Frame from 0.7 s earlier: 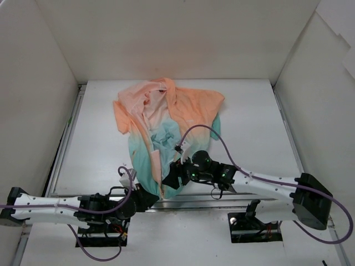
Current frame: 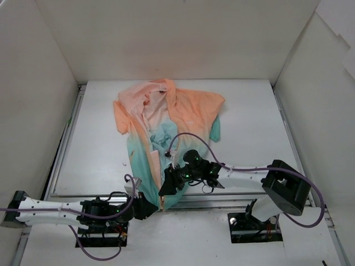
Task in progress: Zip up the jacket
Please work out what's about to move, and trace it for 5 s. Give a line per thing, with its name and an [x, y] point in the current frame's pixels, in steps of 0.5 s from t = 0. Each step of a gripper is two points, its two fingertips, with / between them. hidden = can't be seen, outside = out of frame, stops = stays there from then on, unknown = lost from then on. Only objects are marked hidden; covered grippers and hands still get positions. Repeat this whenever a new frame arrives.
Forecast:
robot's right gripper: [159, 193]/[162, 190] [160, 199]/[163, 195] [159, 203]/[161, 199] [159, 203]/[161, 201] [160, 202]/[161, 201] [160, 201]/[161, 201] [161, 199]/[161, 199] [161, 201]/[163, 199] [162, 200]/[162, 200] [159, 179]/[159, 179] [170, 150]/[170, 150]

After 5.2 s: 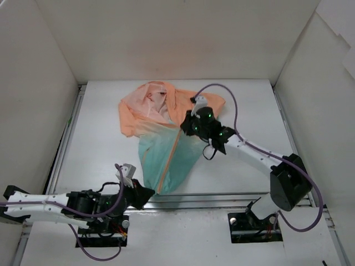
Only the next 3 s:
orange and teal jacket: [169, 127] [197, 119] [193, 138] [184, 153] [181, 154] [193, 120] [199, 105]
robot's left gripper: [154, 191]/[154, 191] [126, 164]/[126, 164] [112, 159]/[114, 159] [110, 157]/[124, 157] [137, 144]/[152, 146] [138, 128]/[154, 129] [128, 139]/[143, 139]
robot's right gripper: [181, 125]/[181, 125] [254, 31]/[254, 31] [271, 62]/[271, 62] [174, 143]/[189, 137] [179, 145]/[179, 145] [196, 79]/[212, 85] [194, 120]/[211, 120]

